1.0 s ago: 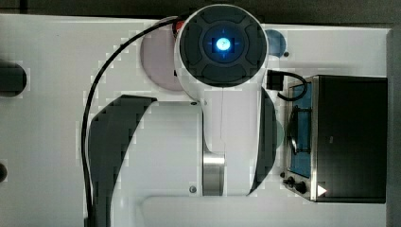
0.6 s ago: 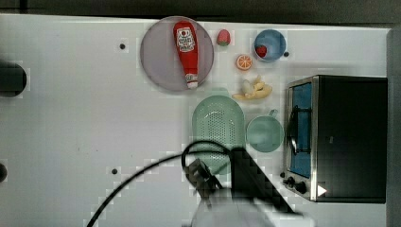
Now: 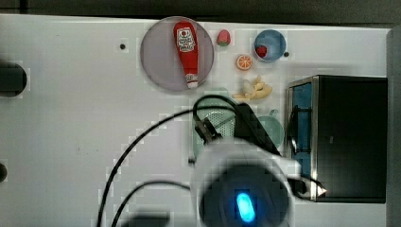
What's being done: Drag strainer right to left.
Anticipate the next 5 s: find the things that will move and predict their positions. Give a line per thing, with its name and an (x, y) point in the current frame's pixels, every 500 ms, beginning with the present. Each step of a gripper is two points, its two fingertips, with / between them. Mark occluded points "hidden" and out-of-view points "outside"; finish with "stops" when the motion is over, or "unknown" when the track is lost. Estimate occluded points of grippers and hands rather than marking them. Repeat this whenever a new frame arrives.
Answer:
green oval strainer: (219, 134) (219, 134) (218, 134) (213, 136) (203, 135) (190, 134) (170, 136) (137, 138) (121, 135) (105, 135) (94, 135)
gripper: (232, 171)/(209, 134) (211, 164)/(202, 136) (206, 140)/(202, 114) (201, 147)/(197, 122) (195, 150)/(193, 126) (184, 148)/(183, 123) (153, 152)/(151, 127) (127, 153)/(126, 128) (111, 146)/(111, 121) (94, 145)/(95, 119) (78, 145)/(79, 120)

